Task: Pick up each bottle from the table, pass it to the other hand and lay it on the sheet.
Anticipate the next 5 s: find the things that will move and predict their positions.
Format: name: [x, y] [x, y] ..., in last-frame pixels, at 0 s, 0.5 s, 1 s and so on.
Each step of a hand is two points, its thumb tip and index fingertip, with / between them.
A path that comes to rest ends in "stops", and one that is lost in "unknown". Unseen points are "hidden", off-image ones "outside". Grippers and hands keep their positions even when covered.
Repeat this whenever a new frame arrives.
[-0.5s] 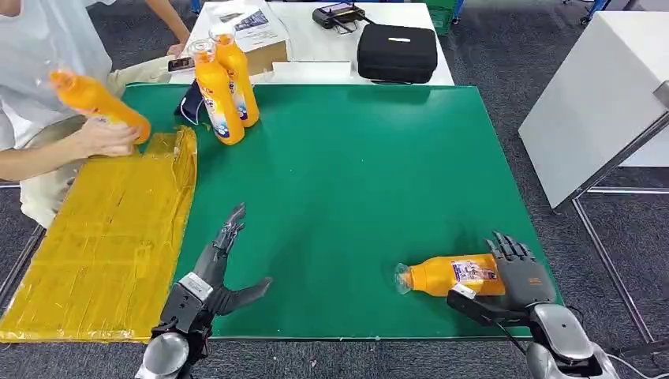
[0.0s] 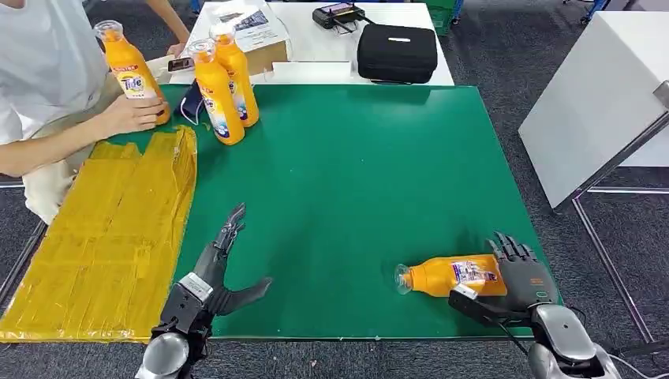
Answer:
orange detergent bottle: [462, 275] [461, 274] [460, 272] [432, 260] [386, 242] [341, 224] [318, 225] [300, 232] [287, 237] [285, 232] [262, 221]
left robot hand: [271, 280]/[243, 205] [270, 279]/[243, 204] [270, 278]/[243, 203] [279, 277]/[253, 202] [294, 275]/[269, 203] [309, 274]/[284, 204] [311, 270]/[293, 201] [309, 267]/[299, 198] [309, 263]/[304, 197] [309, 255]/[294, 207] [286, 238]/[245, 197]
right robot hand: [469, 297]/[489, 241] [473, 295]/[490, 245] [476, 293]/[492, 249] [447, 285]/[463, 242] [396, 272]/[414, 227] [346, 260]/[365, 213] [322, 267]/[341, 218] [305, 278]/[324, 228] [292, 286]/[310, 235] [295, 283]/[314, 228] [296, 276]/[321, 202]
human hand on the left: [140, 95]/[163, 101] [155, 77]/[174, 84] [170, 59]/[185, 68] [176, 52]/[189, 62] [176, 52]/[190, 62] [176, 51]/[190, 62] [175, 52]/[190, 62] [175, 53]/[189, 62] [175, 53]/[188, 62] [176, 52]/[189, 61] [180, 48]/[193, 59]

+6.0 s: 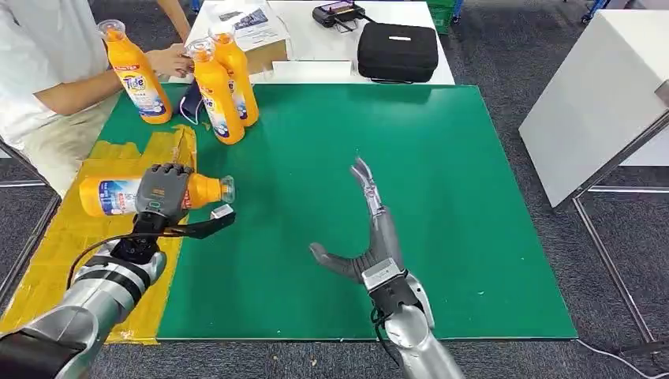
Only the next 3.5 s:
orange detergent bottle: [154, 194] [154, 213] [156, 222] [162, 210] stops
left robot hand: [176, 207]/[183, 168] [175, 224]/[185, 187] [175, 231]/[183, 194] [181, 227]/[188, 185] [196, 226]/[193, 172] [203, 250]/[188, 184] [204, 287]/[176, 213] [218, 292]/[193, 217]
right robot hand: [313, 247]/[353, 168] [314, 246]/[354, 168] [315, 246]/[353, 168] [314, 245]/[353, 166] [316, 246]/[356, 169] [351, 260]/[397, 187] [406, 282]/[461, 213] [400, 288]/[447, 218]
human hand on the left: [179, 47]/[193, 59] [167, 48]/[181, 58] [108, 51]/[118, 59] [68, 142]/[62, 166] [80, 167]/[66, 199] [81, 166]/[66, 198] [82, 165]/[66, 197] [103, 149]/[112, 168]

